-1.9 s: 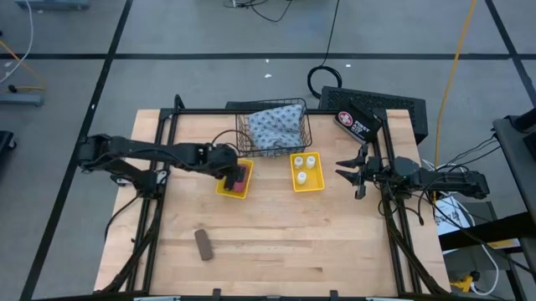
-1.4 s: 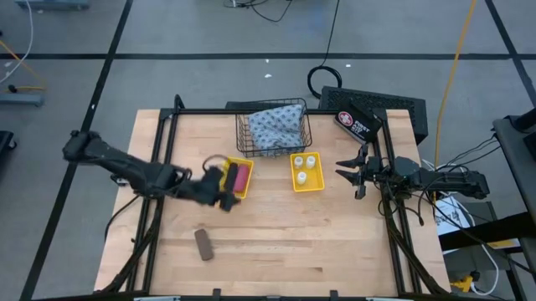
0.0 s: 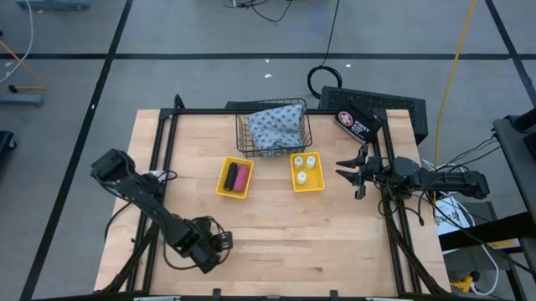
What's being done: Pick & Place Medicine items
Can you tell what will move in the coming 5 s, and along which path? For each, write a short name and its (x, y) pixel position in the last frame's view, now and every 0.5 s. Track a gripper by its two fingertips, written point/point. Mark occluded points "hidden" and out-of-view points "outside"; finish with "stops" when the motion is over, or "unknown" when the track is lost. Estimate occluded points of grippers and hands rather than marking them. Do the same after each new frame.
brown bandage roll: hidden hidden (197, 243) hidden hidden hidden hidden hidden hidden hidden (234, 174)
robot's left gripper: (212, 247)/(219, 246) (210, 239)/(220, 239) (205, 232)/(221, 232) (189, 247)/(206, 242) (189, 245)/(205, 239) (198, 240)/(213, 235) (202, 236)/(215, 232) (222, 221)/(230, 219) (236, 187)/(243, 188) (236, 168)/(243, 170) (232, 172)/(240, 174)

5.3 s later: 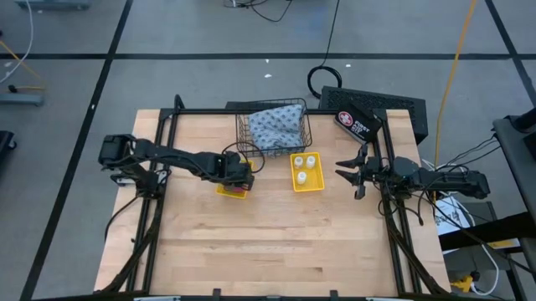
robot's left gripper: (233, 175)/(240, 177) (236, 175)/(243, 178) (234, 175)/(244, 178) (233, 173)/(247, 177) (235, 163)/(247, 170) (223, 158)/(227, 169) (184, 122)/(189, 134) (182, 120)/(184, 136) (185, 132)/(186, 146) (199, 141)/(201, 154) (205, 147)/(207, 159)

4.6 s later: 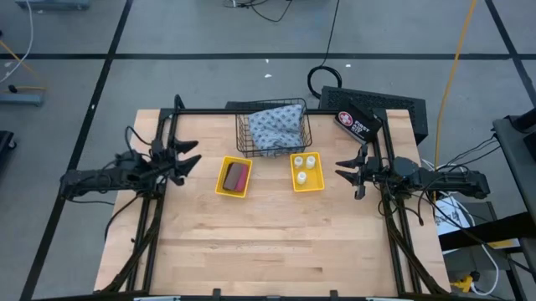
robot's left gripper: (200, 142)/(202, 155) (206, 148)/(208, 160) (209, 154)/(212, 168) stops

